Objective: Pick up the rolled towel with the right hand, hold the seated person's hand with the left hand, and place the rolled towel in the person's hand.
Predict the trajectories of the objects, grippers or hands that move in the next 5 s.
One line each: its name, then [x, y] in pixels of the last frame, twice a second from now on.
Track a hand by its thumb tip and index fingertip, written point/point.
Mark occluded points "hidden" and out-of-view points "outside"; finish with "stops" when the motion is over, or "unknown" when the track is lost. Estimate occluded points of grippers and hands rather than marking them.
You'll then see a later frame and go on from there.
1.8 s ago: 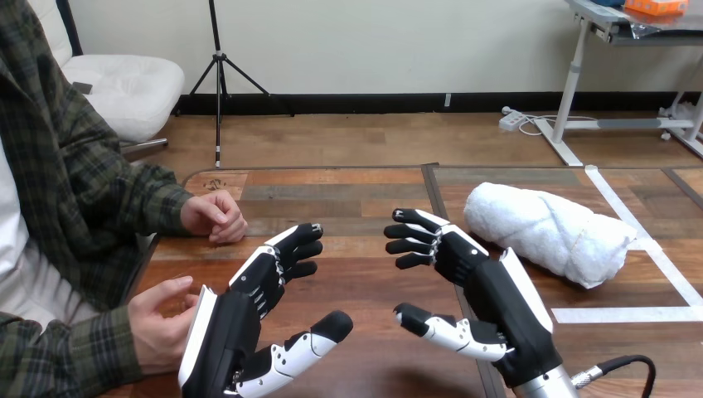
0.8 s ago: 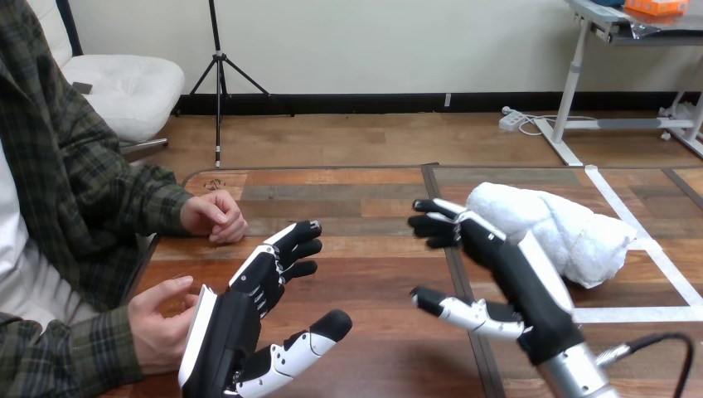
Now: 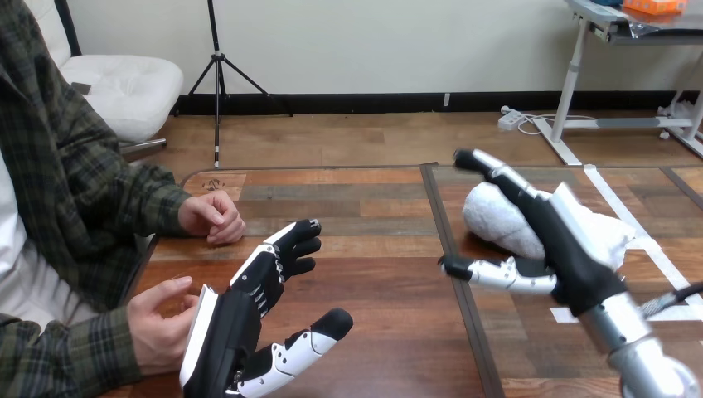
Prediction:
rolled white towel: [548, 233] [548, 233] [548, 233] [548, 233] [548, 233] [548, 233] [548, 233] [555, 235] [562, 236] stops
left robot hand: [345, 317]/[319, 225] [345, 316]/[321, 225] [346, 316]/[323, 224] [344, 314]/[325, 225] [343, 316]/[324, 225] [338, 317]/[321, 224] [339, 324]/[321, 229] [341, 333]/[324, 237] [342, 342]/[327, 246] [341, 339]/[332, 237] [340, 339]/[337, 237]
right robot hand: [443, 263]/[457, 157] [448, 236]/[477, 118] [451, 217]/[481, 93] [457, 198]/[479, 80] [466, 203]/[479, 96] [484, 219]/[495, 128] [506, 246]/[512, 166] [518, 249]/[527, 172] [529, 251]/[543, 177] [523, 246]/[545, 173] [514, 248]/[536, 171]

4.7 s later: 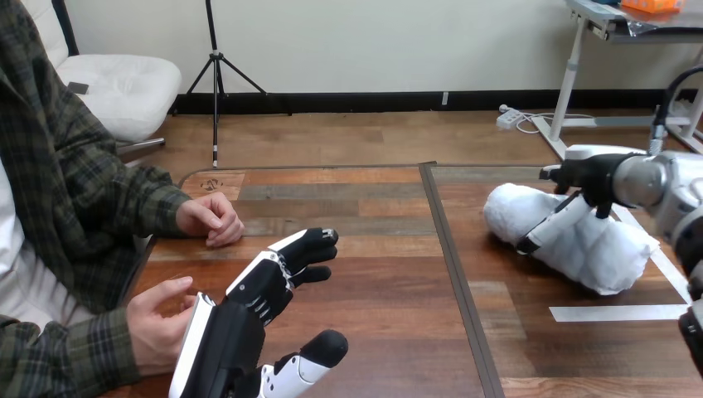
rolled white towel: [567, 237] [565, 236] [565, 236] [564, 237] [562, 239] [559, 243] [554, 247] [547, 252] [542, 256] stops
left robot hand: [341, 339]/[334, 235] [339, 340]/[338, 237] [335, 342]/[337, 240] [331, 343]/[336, 241] [324, 342]/[332, 238] [315, 343]/[328, 237] [307, 346]/[327, 237] [300, 346]/[325, 239] [297, 344]/[324, 243] [299, 346]/[327, 248] [303, 347]/[330, 252]
right robot hand: [520, 248]/[542, 174] [510, 248]/[532, 169] [503, 258]/[525, 181] [499, 263]/[522, 188] [499, 260]/[521, 191] [503, 259]/[519, 197] [510, 256]/[516, 204] [500, 255]/[505, 214] [484, 261]/[490, 223] [478, 271]/[476, 226] [475, 276]/[464, 222]

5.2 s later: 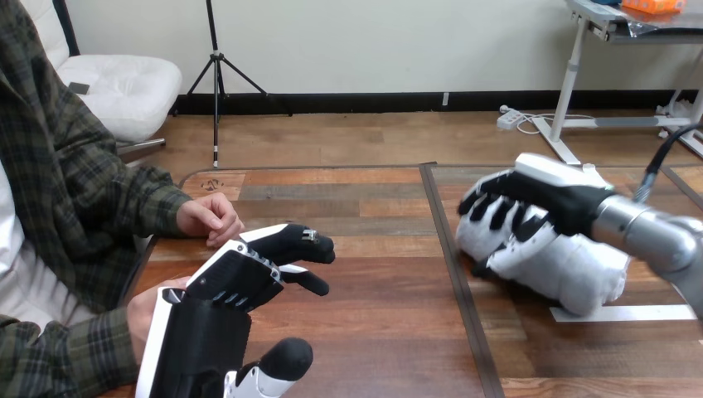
rolled white towel: [542, 255] [553, 248] [563, 241] [570, 234] [571, 232] [568, 235] [565, 237] [565, 237] [564, 238] stops
left robot hand: [305, 346]/[332, 253] [309, 345]/[333, 252] [311, 339]/[334, 247] [314, 330]/[336, 241] [321, 329]/[343, 242] [314, 332]/[340, 247] [311, 340]/[336, 257] [310, 341]/[336, 261] [312, 341]/[339, 263] [317, 346]/[344, 266] [319, 360]/[347, 268]
right robot hand: [476, 270]/[462, 211] [474, 239]/[466, 159] [478, 208]/[476, 113] [489, 180]/[494, 77] [517, 166]/[533, 71] [542, 181]/[569, 96] [548, 209]/[581, 132] [540, 239]/[572, 167] [529, 257]/[560, 185] [522, 264]/[553, 190] [515, 271]/[550, 195]

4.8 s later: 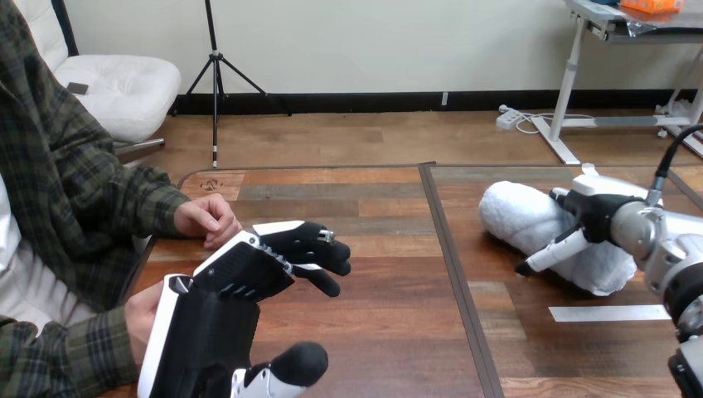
rolled white towel: [560, 236] [557, 237] [557, 238] [556, 238] [556, 239] [550, 247] [544, 256] [537, 263] [530, 267] [520, 269] [505, 272]
left robot hand: [321, 351]/[347, 267] [317, 374]/[347, 269] [313, 381]/[346, 278] [309, 389]/[344, 287] [305, 396]/[343, 296] [295, 396]/[333, 294] [285, 396]/[323, 292] [284, 396]/[323, 293] [291, 396]/[331, 297] [290, 396]/[330, 294] [292, 396]/[332, 289]
right robot hand: [518, 269]/[551, 194] [511, 274]/[548, 197] [514, 274]/[547, 197] [518, 274]/[547, 197] [522, 275]/[546, 197] [520, 270]/[541, 204] [519, 266]/[537, 212] [514, 263]/[531, 218] [504, 264]/[522, 221] [493, 264]/[511, 224] [480, 267]/[497, 227]

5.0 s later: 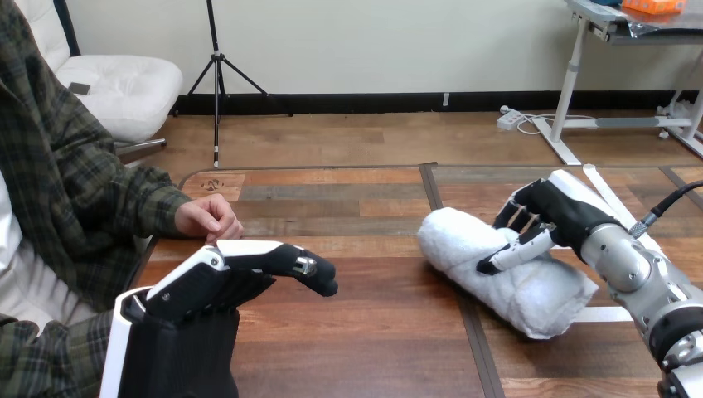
rolled white towel: [505, 272] [492, 268] [479, 264] [466, 261] [462, 228] [469, 212] [478, 227] [484, 243] [485, 252] stops
left robot hand: [292, 396]/[332, 289] [298, 396]/[336, 292] [304, 394]/[340, 296] [310, 391]/[344, 299] [325, 389]/[349, 307] [327, 386]/[348, 298] [349, 392]/[346, 293] [353, 396]/[327, 282] [320, 396]/[284, 261] [284, 390]/[250, 236] [250, 384]/[221, 228]
right robot hand: [480, 267]/[497, 227] [470, 263]/[486, 223] [460, 258]/[475, 219] [449, 254]/[464, 215] [454, 221]/[466, 183] [465, 204]/[475, 167] [477, 219]/[486, 182] [486, 235]/[495, 197] [489, 244]/[497, 204] stops

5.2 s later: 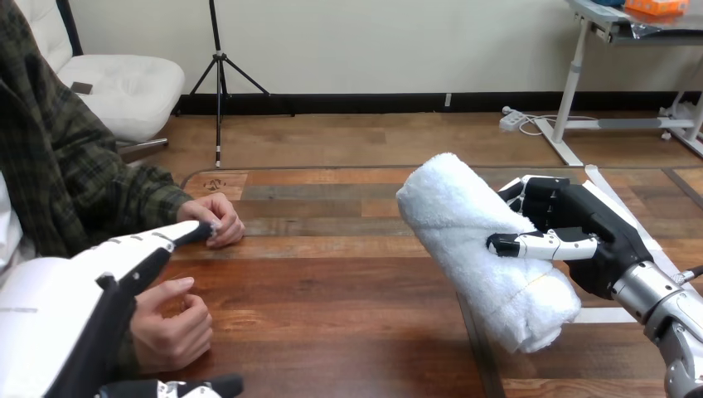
rolled white towel: [487, 253] [487, 249] [487, 246] [488, 242] [490, 242] [496, 240] [506, 236] [512, 234] [515, 234] stops
left robot hand: [237, 384]/[211, 230] [214, 384]/[191, 239] [191, 385]/[172, 249] [168, 386]/[153, 258] [141, 393]/[131, 280] [122, 396]/[118, 296] [116, 396]/[117, 306] [121, 396]/[116, 298] [121, 394]/[117, 291] [121, 388]/[118, 285] [120, 383]/[119, 279]
right robot hand: [490, 243]/[498, 203] [491, 241]/[497, 198] [493, 239]/[496, 192] [494, 236]/[495, 186] [498, 238]/[497, 182] [506, 238]/[501, 177] [517, 235]/[510, 171] [525, 236]/[518, 167] [531, 238]/[523, 166] [537, 240]/[527, 165] [543, 243]/[531, 165]
human hand on the left: [193, 281]/[188, 298] [201, 284]/[195, 299] [209, 286]/[202, 299] [218, 288]/[209, 300] [217, 288]/[209, 300] [218, 288]/[210, 300] [221, 286]/[215, 298] [225, 283]/[219, 296] [220, 270]/[216, 283] [214, 255]/[212, 268] [208, 239]/[207, 253]

